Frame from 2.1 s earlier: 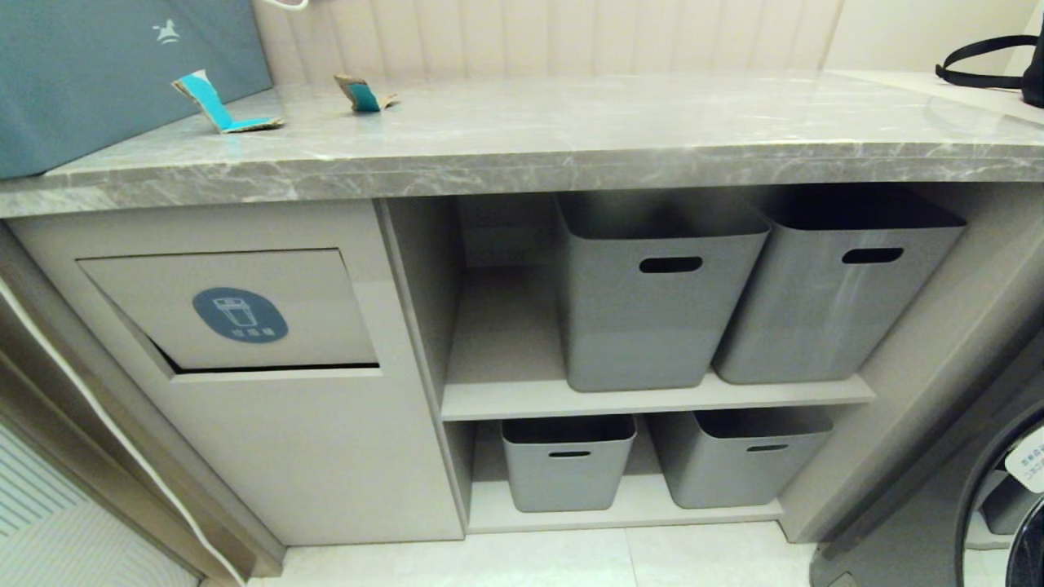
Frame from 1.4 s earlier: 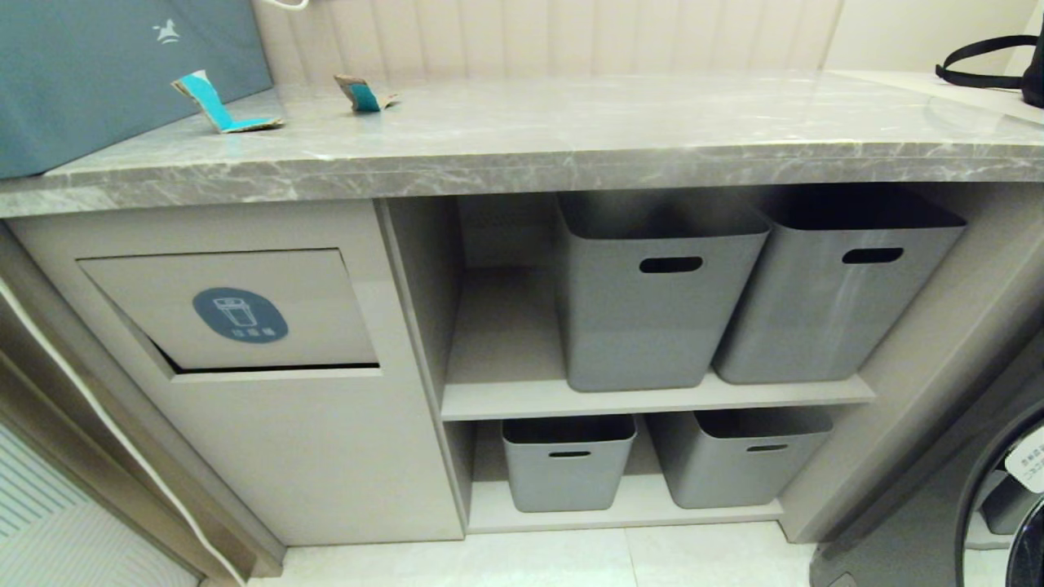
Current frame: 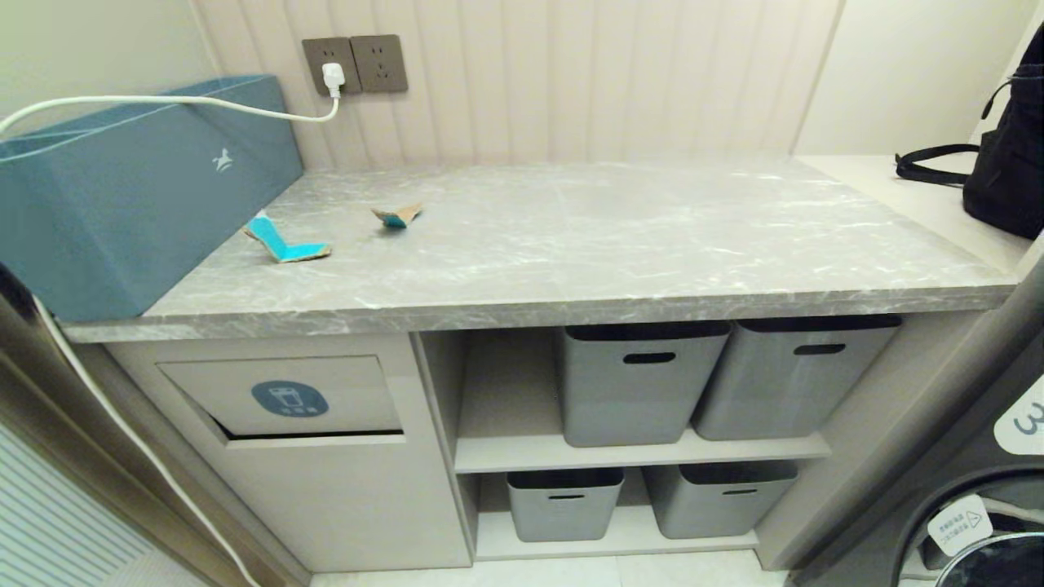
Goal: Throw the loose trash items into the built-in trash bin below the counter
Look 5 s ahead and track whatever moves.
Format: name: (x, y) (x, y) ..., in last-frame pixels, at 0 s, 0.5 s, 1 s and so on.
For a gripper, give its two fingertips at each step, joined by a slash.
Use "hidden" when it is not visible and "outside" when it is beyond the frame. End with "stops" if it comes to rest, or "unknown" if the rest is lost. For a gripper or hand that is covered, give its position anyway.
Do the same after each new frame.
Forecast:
blue cardboard scrap: (282, 241) (304, 289) (318, 318) (325, 331) (325, 331) (325, 331) (325, 331) (325, 331) (325, 330) (321, 330) (276, 346)
brown cardboard scrap: (396, 217) (407, 260) (417, 284) (421, 297) stops
trash bin flap: (285, 396) (304, 427) (316, 446) (321, 455) stops
robot's left gripper: outside outside outside outside (89, 382)/(179, 381) (204, 318)/(282, 309) (249, 314)/(319, 306) (277, 318)/(343, 311) (301, 322)/(332, 319) (314, 315)/(316, 315) (261, 325)/(263, 325)

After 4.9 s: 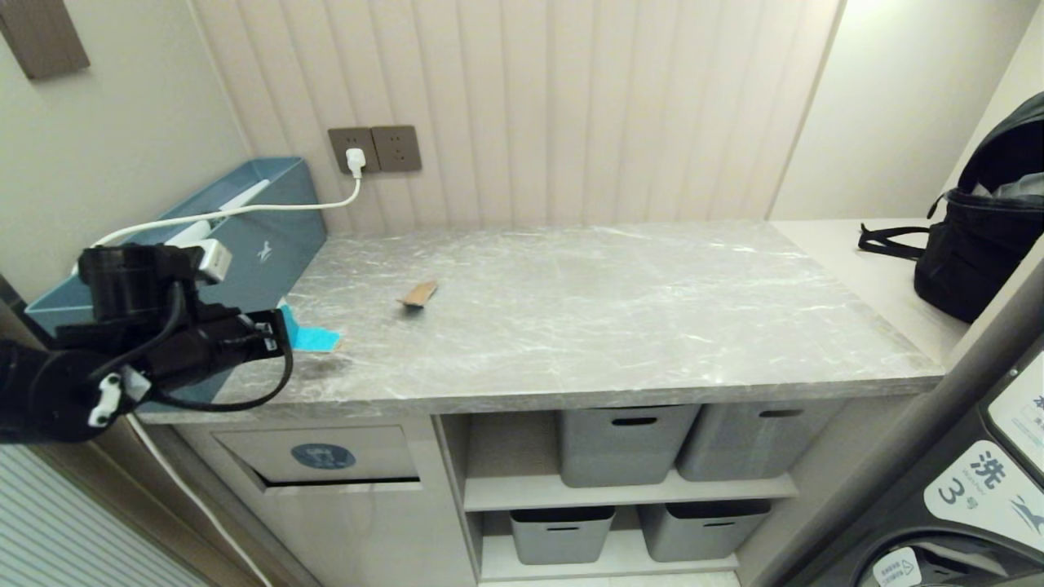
blue cardboard scrap: (302, 333) (207, 391) (130, 584) hidden hidden hidden hidden hidden hidden hidden (152, 461)
brown cardboard scrap: (421, 297) (421, 297) (421, 297) (421, 297) (419, 293) (415, 281) (403, 237) (391, 194) (376, 142) (365, 101) (364, 98)
trash bin flap: (321, 455) (321, 455) (321, 455) (321, 455) (319, 452) (314, 443) (295, 412) (276, 381) (253, 343) (235, 314) (233, 311)
robot's left gripper: (284, 322)/(286, 322) (170, 384)/(173, 384) outside outside outside outside outside outside outside outside (90, 460)/(93, 460)

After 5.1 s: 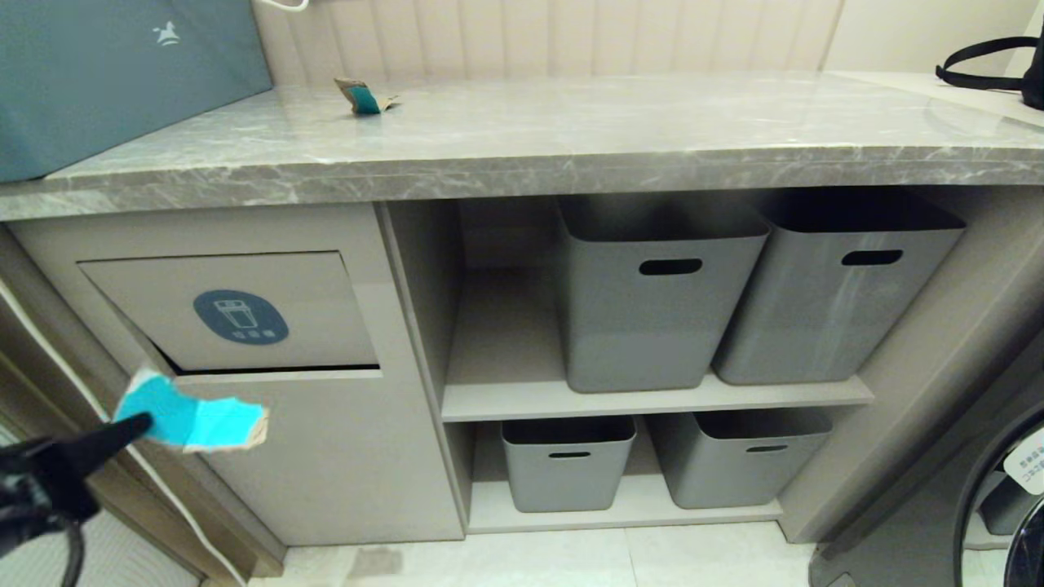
blue cardboard scrap: (191, 414) (257, 354) (277, 333) (296, 335) hidden hidden hidden hidden hidden hidden hidden
trash bin flap: (233, 311) (233, 311) (237, 302) (242, 292) (243, 289) (240, 294) (236, 304) (231, 313) stops
robot's left gripper: (152, 410)/(155, 410) (232, 355)/(234, 354) (255, 331)/(257, 331) (274, 315)/(275, 314) (264, 314)/(298, 308) (245, 319)/(299, 308) (193, 325)/(243, 313) (123, 382)/(126, 382) (56, 551)/(60, 551) outside outside

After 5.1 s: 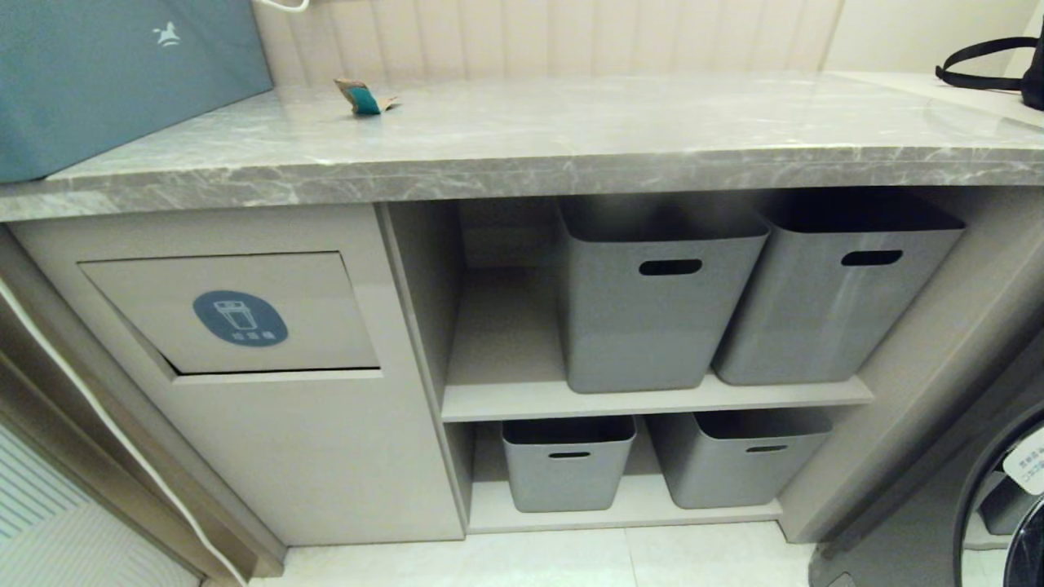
brown cardboard scrap: (364, 98) (378, 151) (391, 201) (405, 250) (417, 285) (423, 303) stops
trash bin flap: (233, 313) (258, 351) (279, 386) (300, 421) (316, 447) (325, 460) stops
robot's left gripper: outside outside outside outside outside outside (20, 325)/(58, 329) (313, 239)/(368, 230) (380, 283)/(438, 279) (388, 293)/(446, 295) (388, 289)/(444, 294)

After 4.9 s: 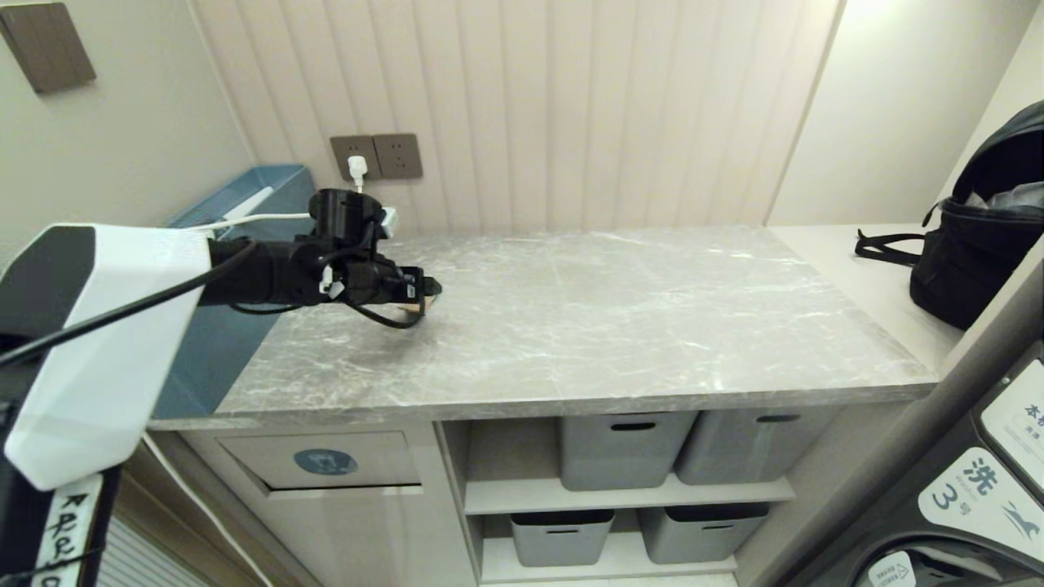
brown cardboard scrap: (423, 303) (423, 303) (423, 303) (423, 300) (425, 292) (427, 285) (408, 281) (339, 337) (207, 429) (161, 545) (166, 580)
robot's left gripper: (388, 285)/(445, 290) (389, 298)/(444, 303) (392, 306)/(444, 310) (417, 306)/(419, 307) (418, 304)/(419, 304) (422, 290)/(423, 290) (411, 300)/(412, 299) (353, 353)/(353, 352) (187, 432)/(188, 432) (117, 583)/(120, 583) outside

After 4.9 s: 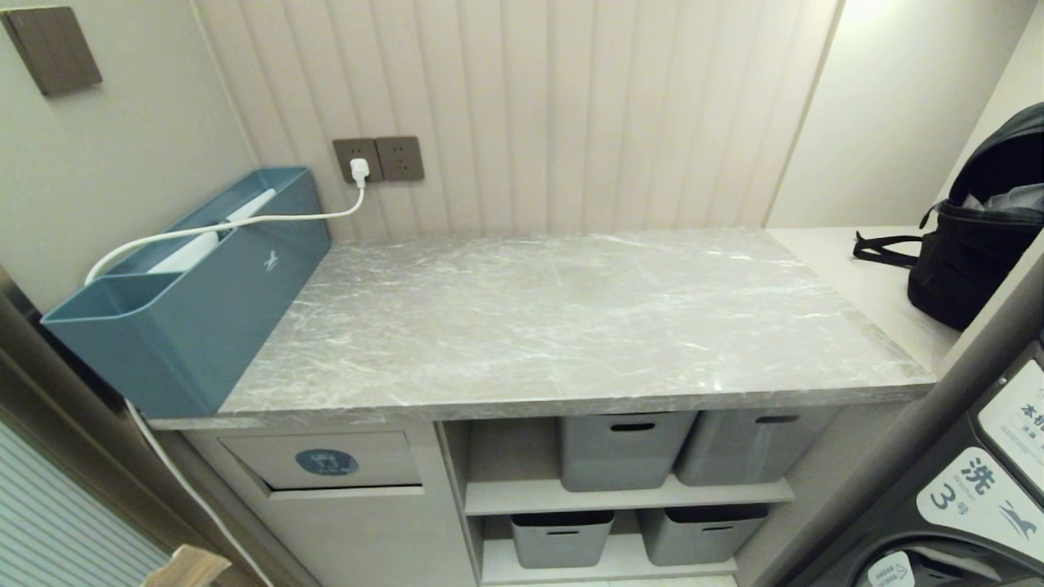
brown cardboard scrap: (171, 579) (155, 582) (146, 582) (144, 582) (137, 581) (134, 580) (134, 580) (134, 580) (174, 528) (218, 472) (256, 424)
trash bin flap: (325, 460) (325, 460) (325, 460) (317, 448) (302, 424) (282, 392) (261, 355) (244, 331) stops
robot's left gripper: outside outside outside outside outside outside outside outside outside (142, 396)/(145, 396) (251, 428)/(253, 427)

